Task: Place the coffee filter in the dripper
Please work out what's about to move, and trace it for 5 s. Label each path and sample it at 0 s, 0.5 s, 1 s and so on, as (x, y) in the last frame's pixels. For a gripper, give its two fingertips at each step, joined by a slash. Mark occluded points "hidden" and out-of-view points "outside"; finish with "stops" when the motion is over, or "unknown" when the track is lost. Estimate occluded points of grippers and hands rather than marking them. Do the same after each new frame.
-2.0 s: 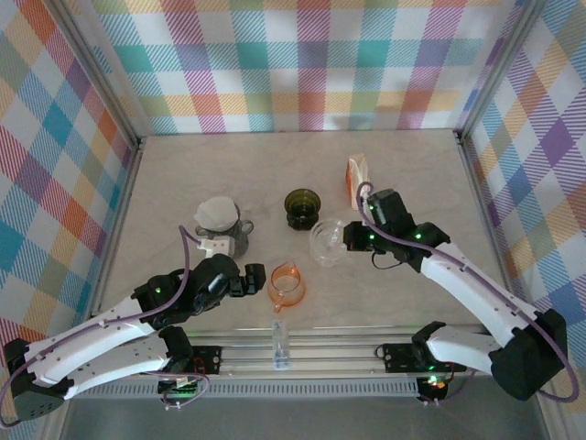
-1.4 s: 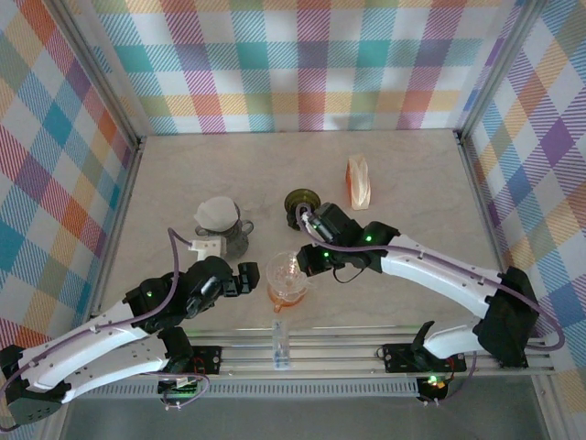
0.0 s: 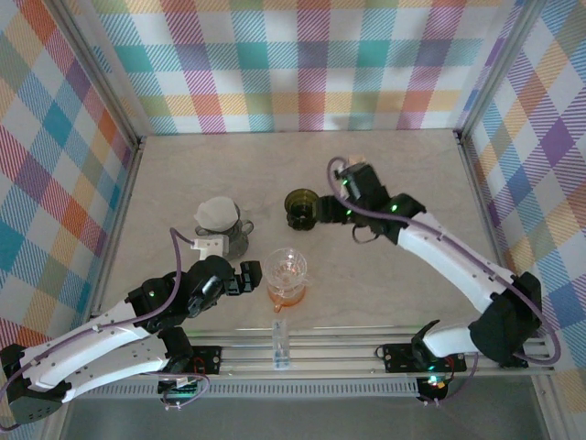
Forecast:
white paper coffee filter: (359, 180) (359, 180) (359, 180) (359, 180) (359, 180) (358, 184) (357, 191) (356, 199) (339, 223) (314, 245) (289, 267)
robot's left gripper: (222, 266)/(255, 265) (220, 265)/(254, 264) (219, 266)/(253, 266) (219, 266)/(253, 265) (219, 266)/(253, 265) (221, 265)/(255, 264) (221, 265)/(255, 264) (220, 265)/(253, 264) (214, 269)/(249, 268) (213, 270)/(247, 269) (209, 270)/(243, 269)
robot's right gripper: (319, 208)/(342, 206) (342, 179)/(355, 180) (345, 176)/(355, 176) (347, 178)/(354, 177) (348, 177)/(354, 176) (350, 177)/(353, 176) (350, 179)/(351, 179) (353, 187)/(354, 187) (347, 221)/(348, 221) (313, 256)/(313, 256) (297, 257)/(298, 256)

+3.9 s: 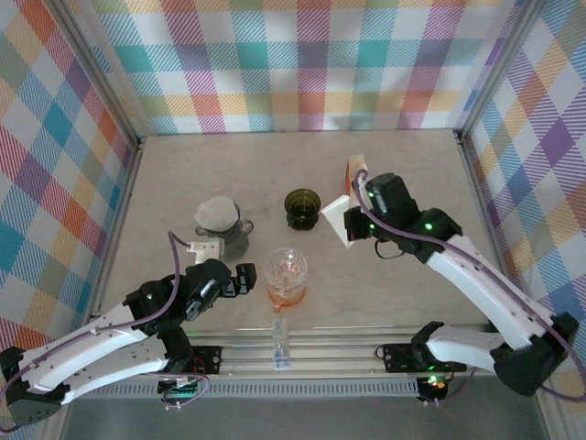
white paper coffee filter: (342, 220) (318, 242) (293, 264) (301, 257) (300, 257) (293, 263) (288, 267) stops
robot's left gripper: (215, 268)/(249, 267) (213, 270)/(247, 269) (210, 270)/(244, 269) (207, 270)/(241, 269) (207, 270)/(241, 269) (207, 270)/(241, 269) (207, 270)/(241, 269) (208, 271)/(241, 269) (209, 272)/(243, 270) (216, 267)/(250, 266) (257, 258)/(282, 262)
robot's right gripper: (348, 217)/(348, 217) (317, 254)/(317, 253) (299, 257)/(300, 256) (296, 250)/(297, 250) (298, 255)/(298, 255) (284, 260)/(285, 260) (279, 267)/(280, 266) (279, 271)/(280, 269) (274, 273)/(284, 262) (281, 271)/(301, 254) (307, 265)/(331, 252)

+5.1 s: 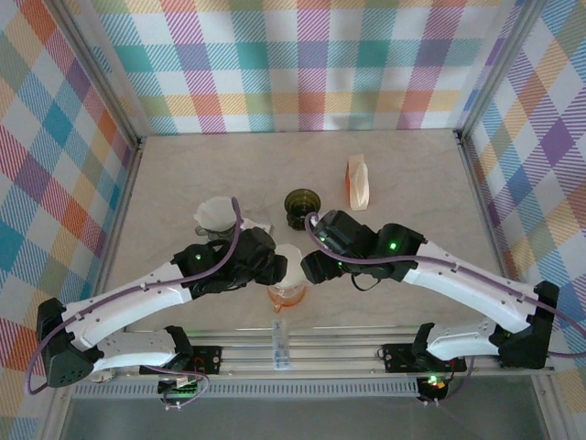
robot's left gripper: (258, 260)/(281, 264) (254, 266)/(271, 270) (254, 267)/(268, 271) (254, 269)/(268, 272) (253, 269)/(267, 272) (254, 269)/(267, 271) (254, 268)/(268, 271) (255, 269)/(270, 272) (253, 265)/(270, 267) stops
robot's right gripper: (309, 266)/(333, 252) (306, 264)/(327, 253) (300, 258)/(313, 250) (297, 261)/(307, 255) (296, 260)/(306, 254) (298, 257)/(305, 253) (299, 257)/(304, 254) (301, 259)/(301, 258) (300, 260)/(301, 260) (292, 264)/(307, 254) (285, 265)/(307, 253)

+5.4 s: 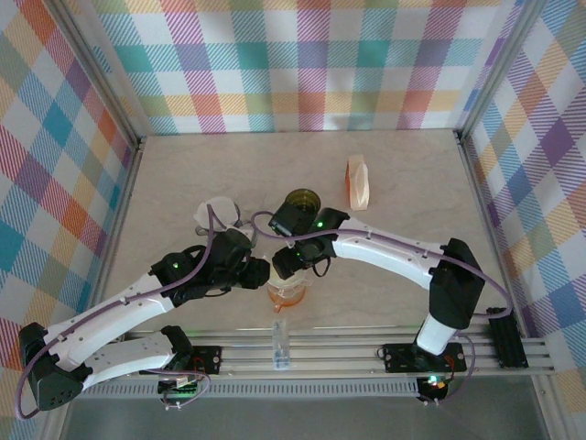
robot's right gripper: (284, 269)/(306, 256) (285, 273)/(307, 261) (284, 272)/(306, 260) (283, 272)/(305, 260) (284, 268)/(307, 256) (288, 271)/(312, 259) (288, 271)/(311, 260) (288, 270)/(311, 259) (293, 254)/(318, 243) (306, 255)/(332, 246) (323, 246)/(350, 242)

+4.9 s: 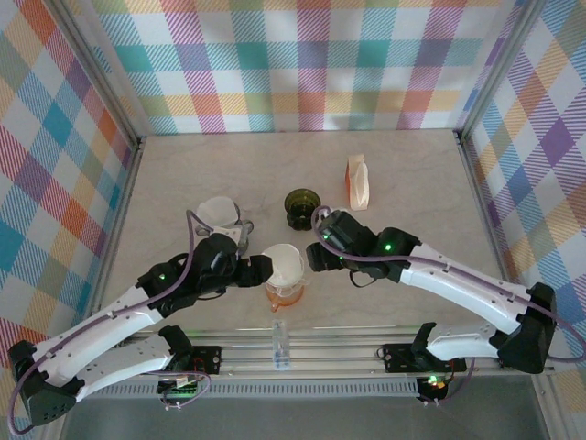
clear glass pitcher: (272, 205) (272, 205) (272, 205) (272, 205) (270, 204) (269, 194) (269, 185) (274, 163) (323, 199) (349, 254) (350, 268)
robot's left gripper: (248, 264)/(269, 263) (229, 265)/(258, 262) (216, 275)/(245, 269) (213, 279)/(242, 273) (212, 280)/(241, 274) (212, 280)/(241, 274) (212, 281)/(241, 274) (212, 281)/(241, 274) (212, 284)/(240, 277) (214, 287)/(243, 280) (221, 295)/(250, 290)
robot's right gripper: (315, 252)/(342, 245) (318, 230)/(341, 232) (269, 192)/(286, 188) (253, 196)/(267, 192) (257, 199)/(263, 196) (258, 194)/(262, 193) (271, 181)/(274, 180) (288, 153)/(291, 152) (342, 185)/(345, 185) (371, 257)/(374, 257) (365, 261)/(373, 262)

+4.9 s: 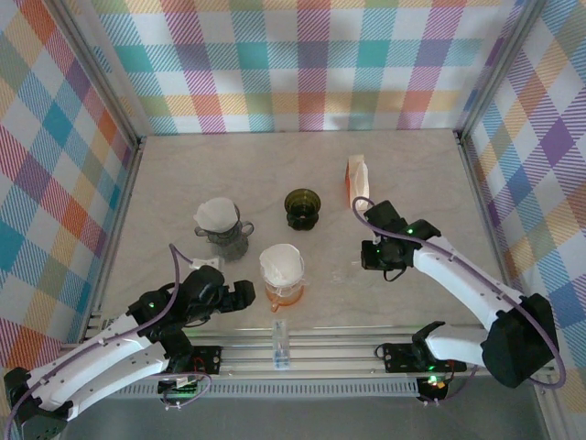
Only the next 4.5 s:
clear glass dripper: (283, 270) (283, 270) (283, 270) (283, 270) (282, 270) (281, 268) (281, 265) (286, 258) (289, 253) (289, 252)
white paper coffee filter: (281, 264) (281, 264) (281, 264) (281, 264) (281, 264) (281, 263) (280, 259) (285, 252) (288, 248) (288, 246)
orange glass carafe: (285, 287) (285, 287) (285, 287) (285, 287) (285, 287) (284, 286) (284, 284) (288, 277) (290, 273) (289, 273)
robot's left gripper: (221, 294)/(250, 289) (222, 295)/(251, 291) (225, 296)/(254, 292) (235, 307)/(256, 302) (246, 304)/(263, 299) (250, 302)/(266, 297) (252, 299)/(268, 294) (256, 294)/(272, 288) (247, 285)/(265, 278) (231, 286)/(254, 276)
robot's right gripper: (367, 261)/(373, 262) (362, 258)/(375, 258) (340, 266)/(361, 263) (317, 308)/(335, 298) (300, 307)/(316, 298) (295, 299)/(311, 291) (296, 291)/(313, 284) (299, 285)/(316, 279) (302, 286)/(319, 280) (295, 302)/(312, 292)

